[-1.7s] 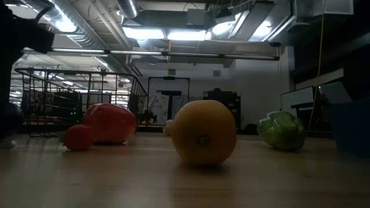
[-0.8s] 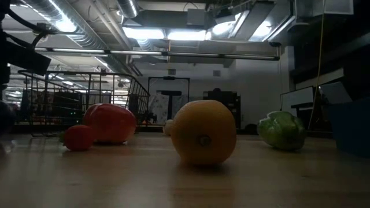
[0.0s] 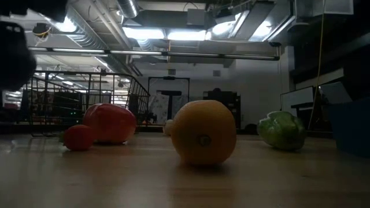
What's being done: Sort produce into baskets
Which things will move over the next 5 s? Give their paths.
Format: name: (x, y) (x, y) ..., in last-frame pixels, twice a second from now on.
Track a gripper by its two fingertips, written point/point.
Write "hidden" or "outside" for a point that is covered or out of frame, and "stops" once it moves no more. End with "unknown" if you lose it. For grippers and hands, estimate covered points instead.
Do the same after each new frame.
robot's left gripper: outside (72, 33)/outside (130, 7)/outside (132, 7)/outside (132, 7)/outside outside outside outside outside outside outside
robot's right gripper: outside outside outside outside outside/(227, 1) outside outside outside outside outside outside

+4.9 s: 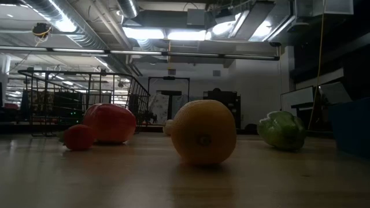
robot's left gripper: outside outside outside (153, 0)/outside (151, 1)/outside outside (138, 14)/outside (88, 61)/(63, 24) (68, 99)/(51, 81) (76, 118)/(65, 109) (83, 146)/(76, 148)

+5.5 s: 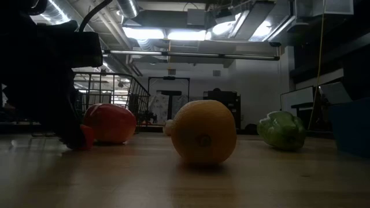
red strawberry: (77, 138) (88, 94) (99, 50) (103, 38) (98, 72) (93, 99) (94, 96) hidden hidden hidden hidden
orange citrus fruit: (203, 132) (203, 132) (203, 132) (203, 132) (203, 132) (203, 132) (203, 132) (203, 132) (203, 132) (197, 131) (177, 114)
robot's left gripper: (85, 145)/(83, 146) (79, 109)/(75, 102) (115, 12)/outside (105, 57)/(107, 53) (96, 84)/(98, 84) (95, 98)/(97, 101) (94, 100)/(97, 102) (100, 100)/(104, 101) (101, 100)/(106, 100) stops
robot's right gripper: outside outside outside/(304, 55) (275, 39)/(230, 53) (196, 18)/(181, 41) (206, 16)/(178, 38) (213, 31)/(167, 35) (227, 71)/(165, 57) (234, 114)/(164, 87) (229, 135)/(174, 109) (211, 130)/(176, 113)

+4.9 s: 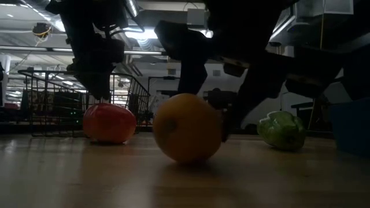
orange citrus fruit: (187, 128) (134, 59) (112, 32) (114, 44) (117, 55) (116, 72) (114, 90) hidden hidden hidden hidden
robot's left gripper: (101, 100)/(108, 100) (117, 84)/(123, 83) (127, 45)/(132, 40) (108, 18)/(113, 8) (107, 27)/(110, 17) (108, 30)/(112, 20) (109, 29)/(113, 19) (109, 29)/(113, 19) (116, 6)/outside (101, 20)/outside (88, 39)/(95, 18)
robot's right gripper: (216, 131)/(178, 114) (154, 72)/(136, 55) (123, 37)/(120, 27) (124, 41)/(122, 36) (125, 46)/(125, 44) (121, 75)/(122, 70) (122, 76)/(124, 71) (124, 74)/(129, 64) (151, 33)/(151, 28) (190, 28)/(184, 27) (211, 22)/(204, 24)

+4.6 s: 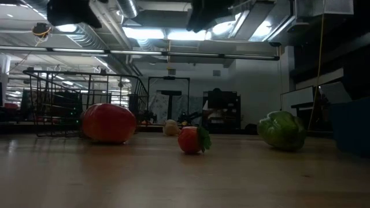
robot's left gripper: (100, 26)/(105, 3) (83, 48)/(93, 29) (84, 54)/(97, 37) (85, 54)/(98, 36) (87, 60)/(104, 37) (79, 80)/(102, 57) (76, 107)/(114, 93) (84, 111)/(124, 97) (92, 116)/(131, 105) (93, 133)/(132, 126) (100, 129)/(134, 123)
robot's right gripper: (195, 28)/(188, 27) (212, 20)/(205, 22) (232, 17)/(219, 22) (257, 43)/(239, 47) (249, 56)/(232, 58) stops

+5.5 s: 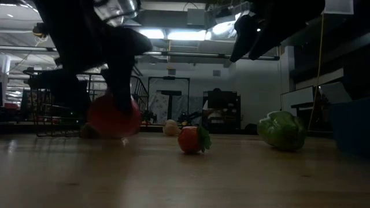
large red apple: (114, 115) (119, 52) (112, 31) (93, 62) (83, 77) (78, 96) (76, 115) (78, 120) stops
robot's left gripper: (99, 124)/(129, 117) (106, 49)/(131, 23) (106, 45)/(125, 28) (82, 71)/(102, 67) (70, 84)/(90, 80) stops
robot's right gripper: (251, 56)/(233, 59) (250, 56)/(232, 59) (246, 52)/(229, 56) (245, 51)/(228, 56) (245, 51)/(228, 56) (245, 51)/(228, 56) (233, 41)/(223, 52) (218, 68)/(209, 84) (195, 102)/(187, 114) (193, 144)/(185, 145) (186, 144)/(183, 144)

